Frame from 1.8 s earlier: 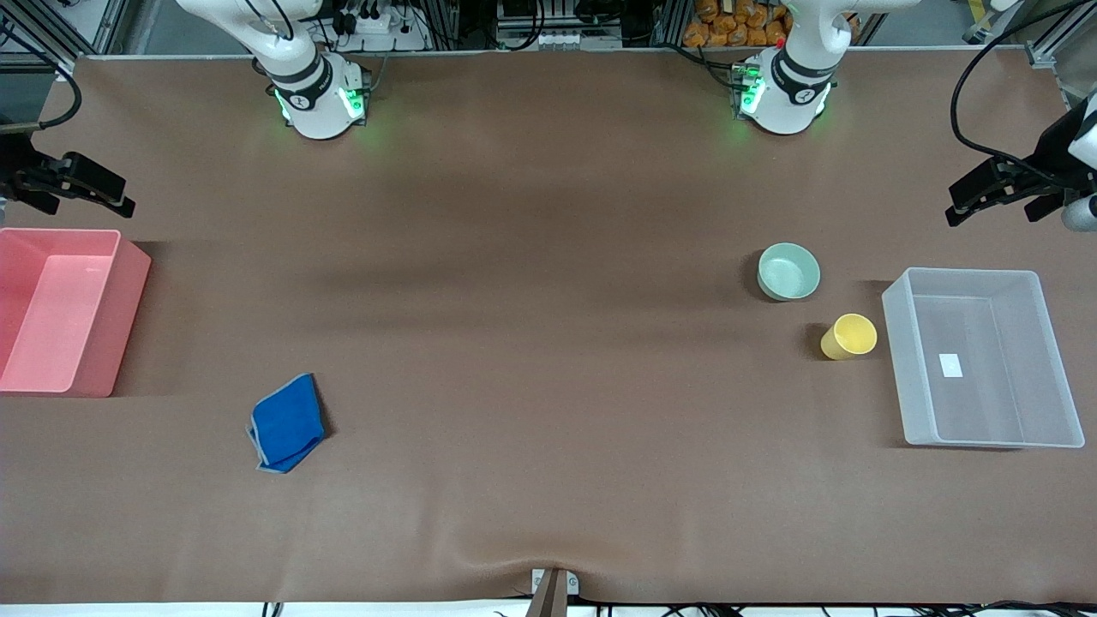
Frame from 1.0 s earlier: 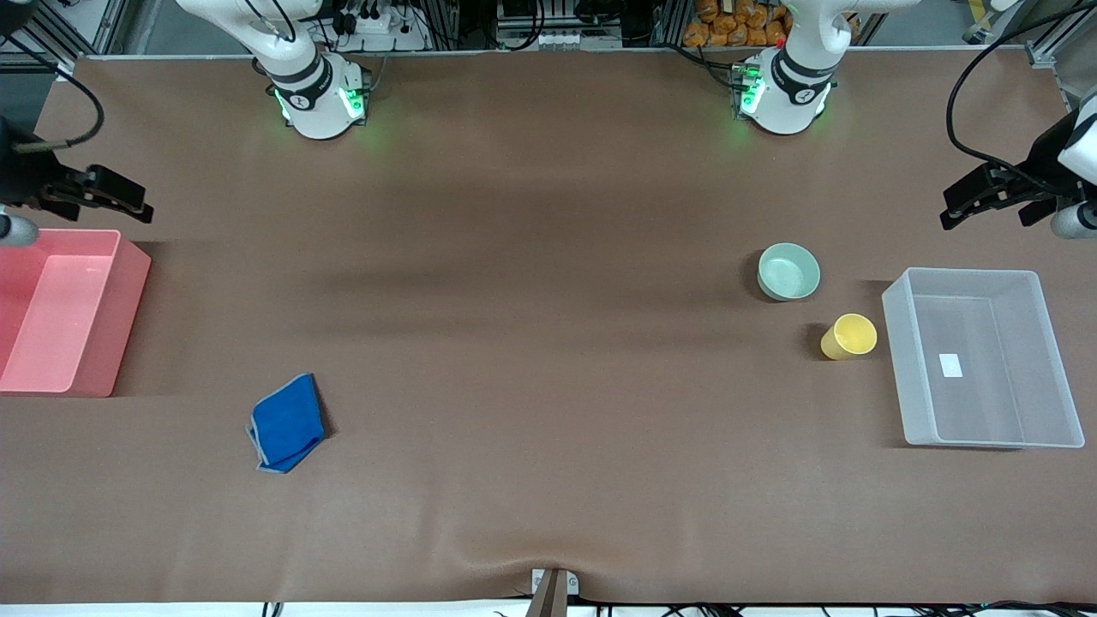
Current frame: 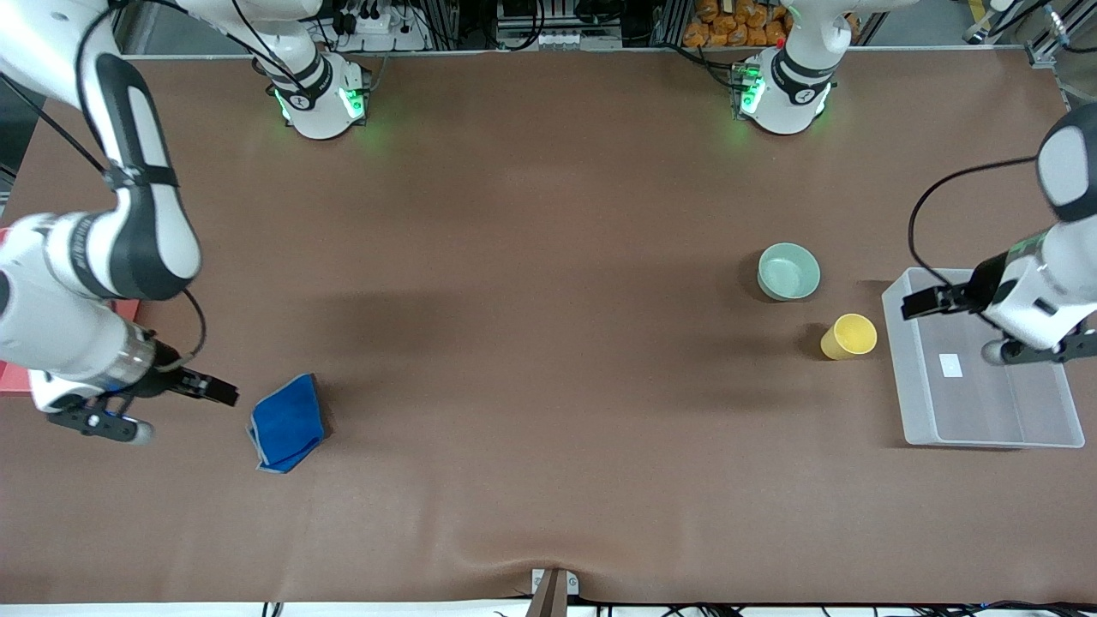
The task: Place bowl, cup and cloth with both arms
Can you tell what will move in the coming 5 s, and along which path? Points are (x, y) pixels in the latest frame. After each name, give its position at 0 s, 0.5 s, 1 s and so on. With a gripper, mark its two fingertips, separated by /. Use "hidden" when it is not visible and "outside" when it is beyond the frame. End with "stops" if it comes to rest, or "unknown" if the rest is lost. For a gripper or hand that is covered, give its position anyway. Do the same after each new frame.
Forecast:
blue cloth: (286, 423) (286, 423) (286, 423) (286, 423) (286, 423) (287, 423) (289, 424) (290, 442) (274, 440) (215, 403) (161, 355)
yellow cup: (848, 336) (848, 336) (848, 336) (848, 336) (848, 336) (853, 340) (916, 341) (974, 342) (975, 363) (962, 384) (957, 395)
robot's left gripper: (907, 313)/(966, 307) (872, 343)/(924, 337) (846, 339)/(888, 335) (860, 335)/(895, 333) (857, 335)/(883, 333) (865, 337)/(866, 336) (930, 340)/(932, 340) (1019, 333)/(1020, 333) (989, 362)/(991, 362) (978, 383)/(979, 383) (969, 394)/(970, 394)
robot's right gripper: (185, 387)/(234, 399) (273, 419)/(323, 424) (262, 443)/(311, 449) (254, 440)/(290, 465) (270, 435)/(300, 463) (286, 443)/(296, 453) (292, 448)/(292, 449) (284, 455)/(284, 455) (254, 435)/(254, 436) (194, 397)/(195, 397) (119, 349)/(119, 349)

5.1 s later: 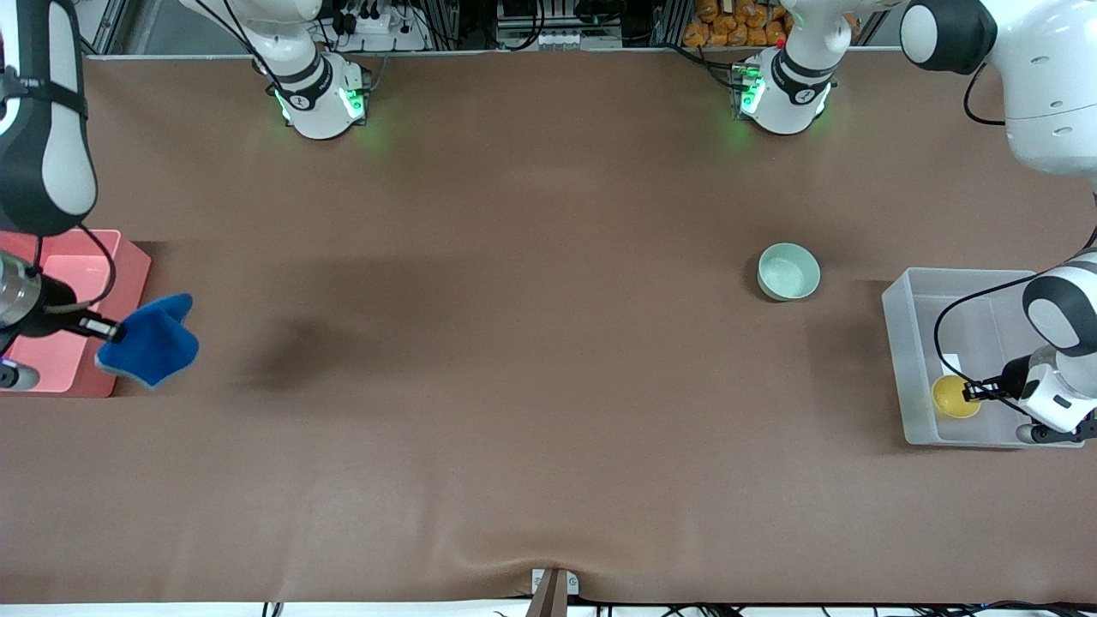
blue cloth: (151, 343) (154, 304) (105, 289) (40, 264) (6, 258) (13, 281) (24, 295) (39, 306) (53, 306) stops
mint green bowl: (789, 271) (789, 271) (789, 271) (789, 271) (789, 271) (789, 271) (789, 271) (794, 280) (875, 292) (952, 297) (973, 306)
robot's left gripper: (967, 396)/(970, 396) (961, 403)/(999, 399) (975, 377)/(1029, 371) (938, 329)/(991, 321) (835, 299)/(882, 291) (807, 274)/(849, 267) (804, 265)/(822, 262) (816, 271)/(818, 271) (890, 289)/(892, 289) (1011, 289)/(1013, 289) (1003, 304)/(1005, 303)
robot's right gripper: (120, 335)/(120, 336) (123, 290)/(124, 291) (70, 278)/(71, 279) outside outside outside outside (7, 299)/(7, 299) (33, 308)/(33, 308) (50, 310)/(51, 310) (57, 311)/(65, 312)

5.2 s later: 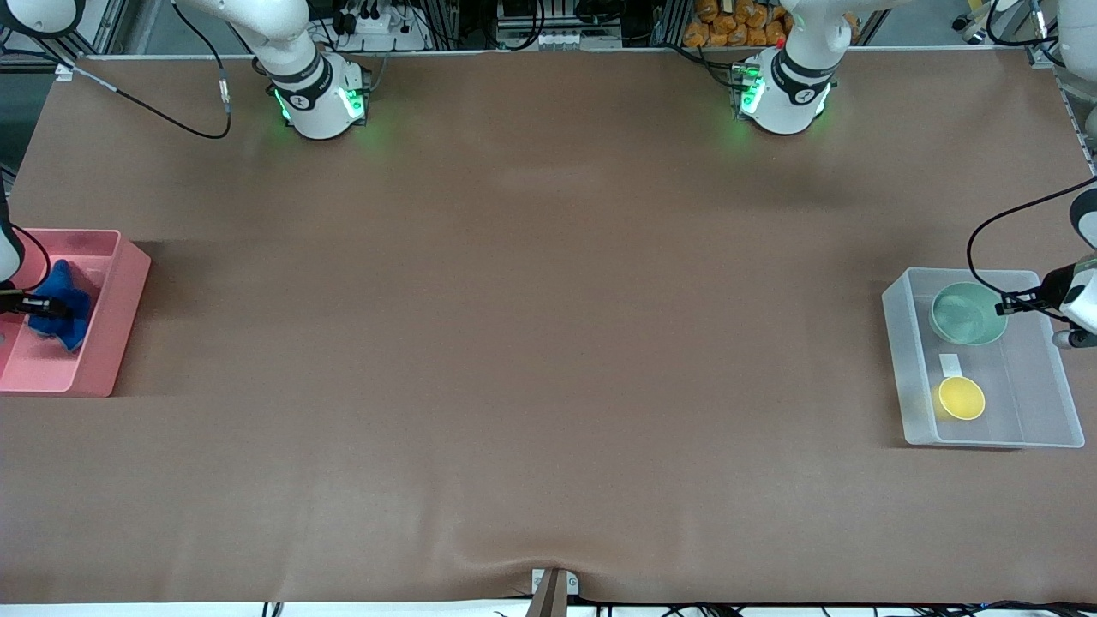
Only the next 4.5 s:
robot's left gripper: (999, 311)/(1000, 311) (986, 321)/(987, 321) (979, 325)/(983, 325) (965, 333)/(1001, 333) (1012, 336)/(1064, 337) (1026, 301)/(1084, 295) (1000, 238)/(1065, 237) (976, 222)/(1048, 226) (961, 213)/(1033, 215) (960, 211)/(1032, 213)
robot's right gripper: (49, 312)/(70, 313) outside/(40, 314) outside/(40, 309) (32, 298)/(80, 308) (105, 314)/(155, 322) (128, 255)/(181, 262) (96, 233)/(152, 238) (89, 229)/(149, 230) (35, 224)/(102, 224) (40, 213)/(107, 213)

